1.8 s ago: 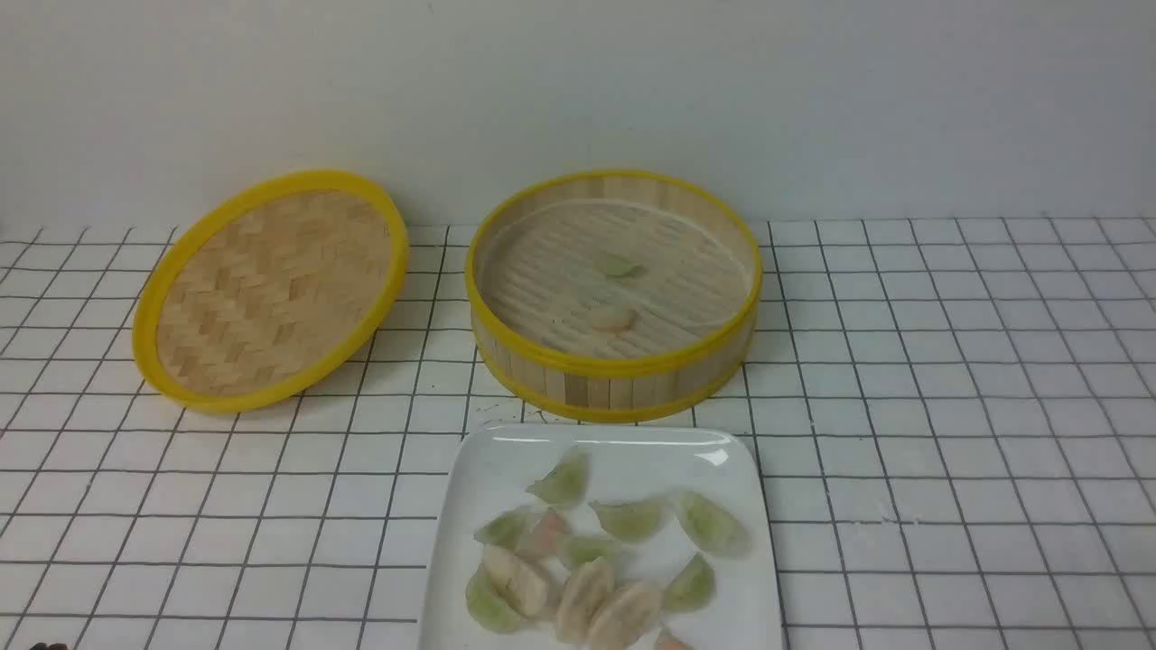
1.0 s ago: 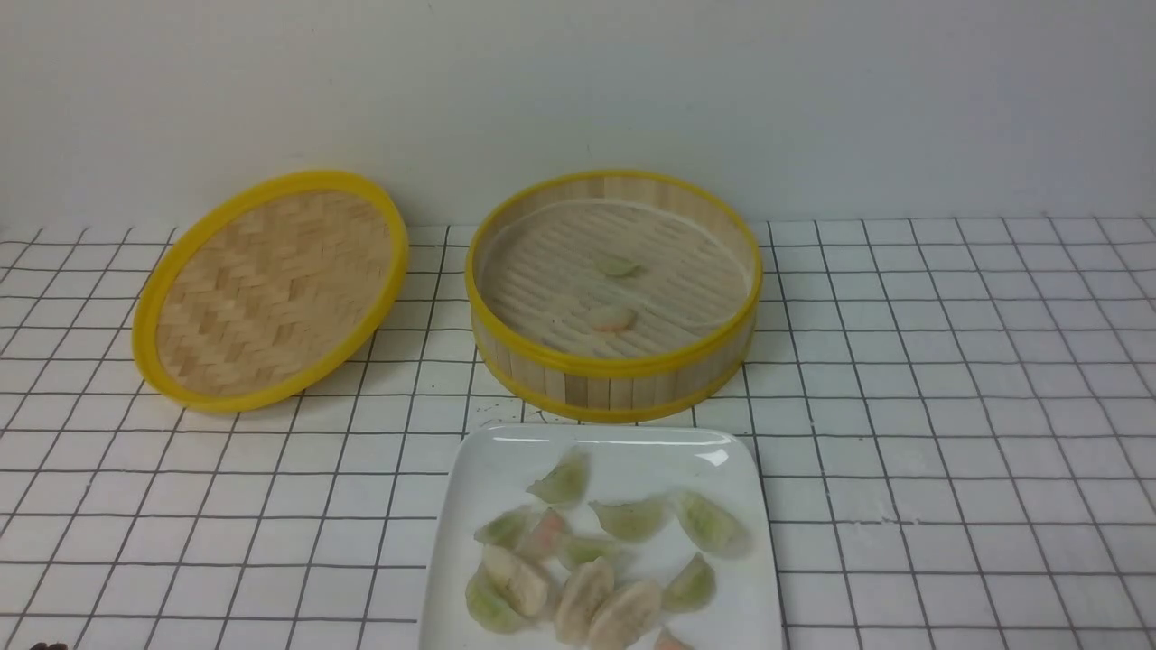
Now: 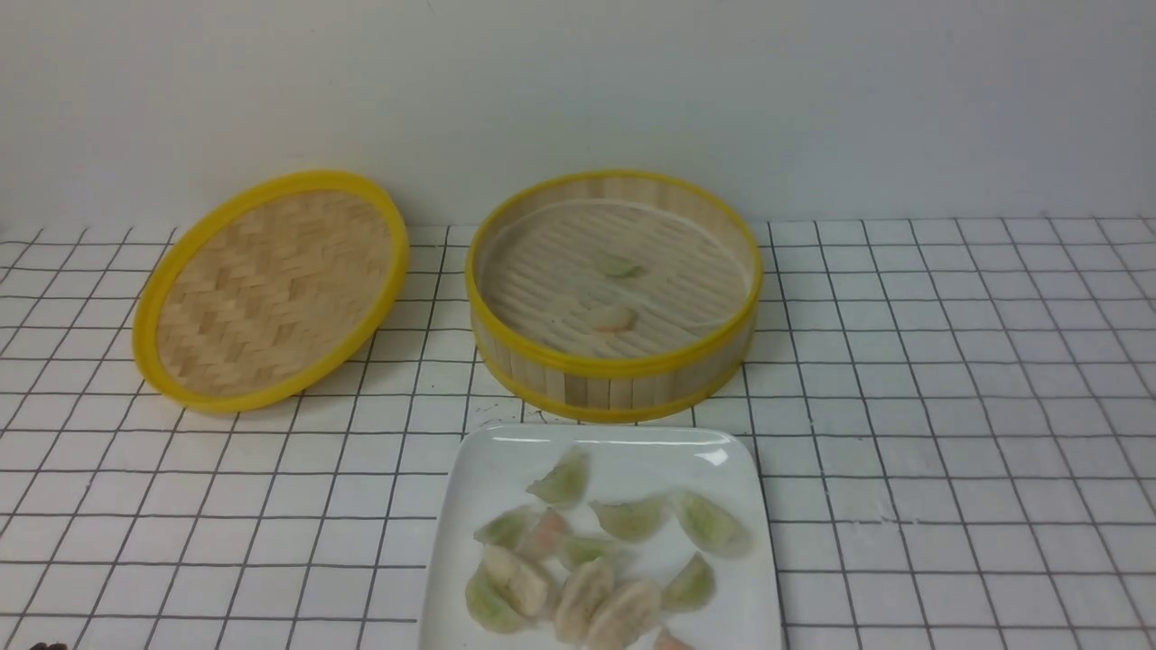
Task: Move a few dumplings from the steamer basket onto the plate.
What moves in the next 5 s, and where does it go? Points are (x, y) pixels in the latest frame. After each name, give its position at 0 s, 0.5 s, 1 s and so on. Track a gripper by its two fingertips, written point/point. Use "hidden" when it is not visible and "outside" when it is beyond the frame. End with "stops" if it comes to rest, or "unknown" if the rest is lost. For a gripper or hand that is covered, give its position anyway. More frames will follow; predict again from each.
pale pink dumpling: (612, 318) (612, 318) (612, 318) (612, 318) (606, 275) (625, 376) (634, 468) (630, 477) stops
robot's right gripper: outside (956, 234)/(956, 234) (631, 252)/(638, 251) (583, 293)/(636, 274) (583, 303)/(621, 290) (605, 404)/(652, 388) (606, 454)/(666, 426) (626, 226)/(682, 204) (616, 272)/(657, 238) (611, 286)/(629, 269) (622, 261)/(623, 260)

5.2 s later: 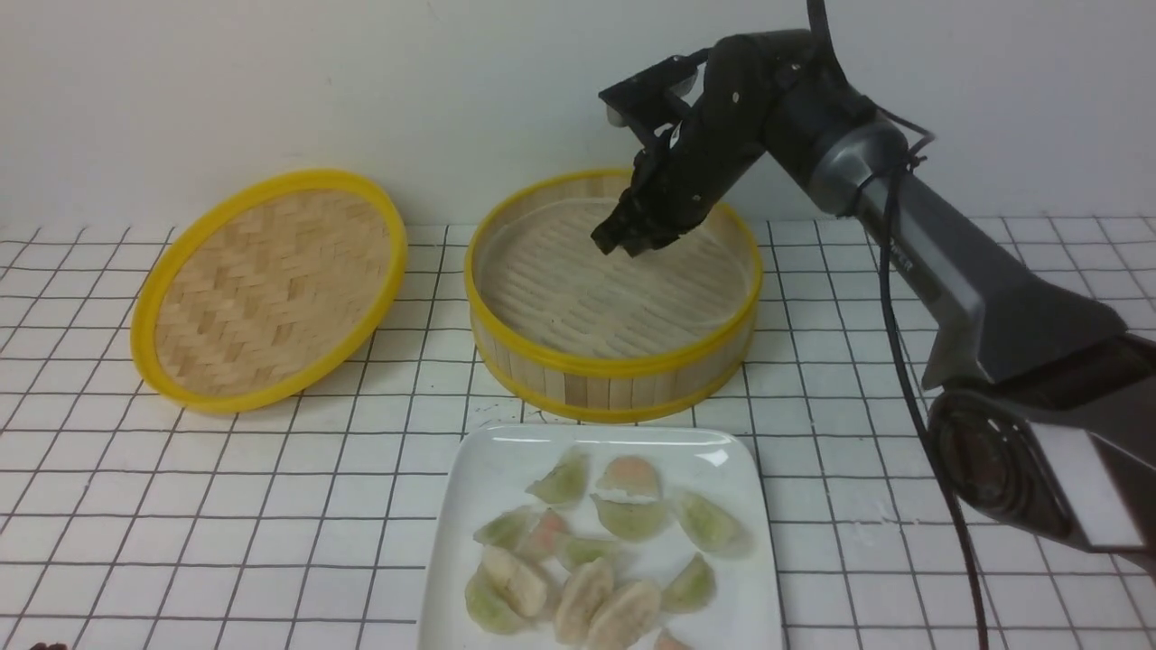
green dumpling: hidden hidden (667, 545) (651, 555) stops
robot's right gripper: (632, 244)/(633, 243) (646, 221)/(648, 220) (676, 512)/(679, 510) (661, 533)/(692, 510) (798, 285)/(799, 284) outside outside outside outside outside outside

